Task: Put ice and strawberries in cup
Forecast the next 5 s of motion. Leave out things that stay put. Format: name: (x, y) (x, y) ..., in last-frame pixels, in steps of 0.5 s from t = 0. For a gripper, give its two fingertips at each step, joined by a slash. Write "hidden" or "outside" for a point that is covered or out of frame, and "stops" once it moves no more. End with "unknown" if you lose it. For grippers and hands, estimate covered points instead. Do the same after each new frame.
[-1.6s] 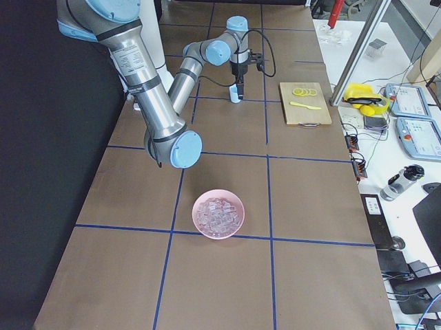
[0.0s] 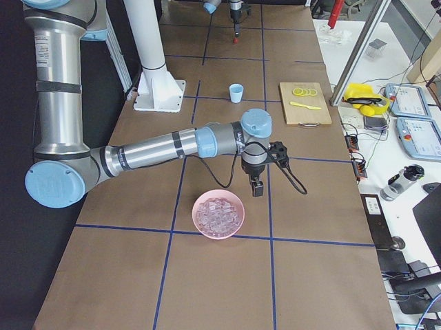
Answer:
red strawberry: (236, 41) (236, 41) (236, 41) (236, 40) (236, 39) (236, 39) (242, 42) (245, 50) (243, 63) (241, 75) hidden
robot's left gripper: (234, 30)/(235, 36) (235, 33)/(235, 40) (235, 35)/(235, 42) (234, 37)/(235, 43) (233, 37)/(234, 43) (234, 39)/(234, 41) (238, 40)/(239, 42) (243, 49)/(244, 51) (241, 62)/(243, 64) (238, 79)/(239, 82) (233, 85)/(234, 88)
robot's right gripper: (249, 171)/(256, 191) (246, 179)/(252, 201) (246, 180)/(252, 201) (247, 179)/(253, 200) (247, 178)/(253, 200) (247, 177)/(253, 198) (245, 182)/(250, 204) (239, 198)/(242, 222) (236, 210)/(240, 235) stops

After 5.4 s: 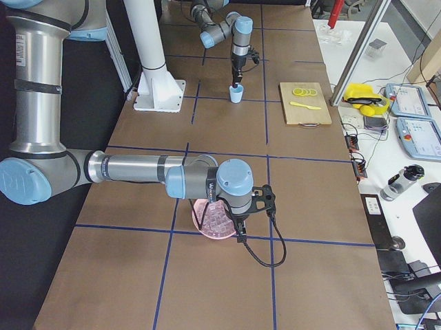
robot's left gripper: (233, 85)/(234, 88) (235, 84)/(236, 87) (235, 82)/(237, 87) (239, 76)/(242, 84) (251, 56)/(252, 65) (260, 28)/(258, 36) (259, 4)/(256, 11) outside outside outside outside
robot's right gripper: (237, 210)/(241, 235) (237, 210)/(240, 235) (236, 210)/(240, 236) (239, 207)/(243, 233) (236, 211)/(239, 236) (235, 216)/(237, 242) (238, 217)/(239, 243) (246, 216)/(244, 242) stops

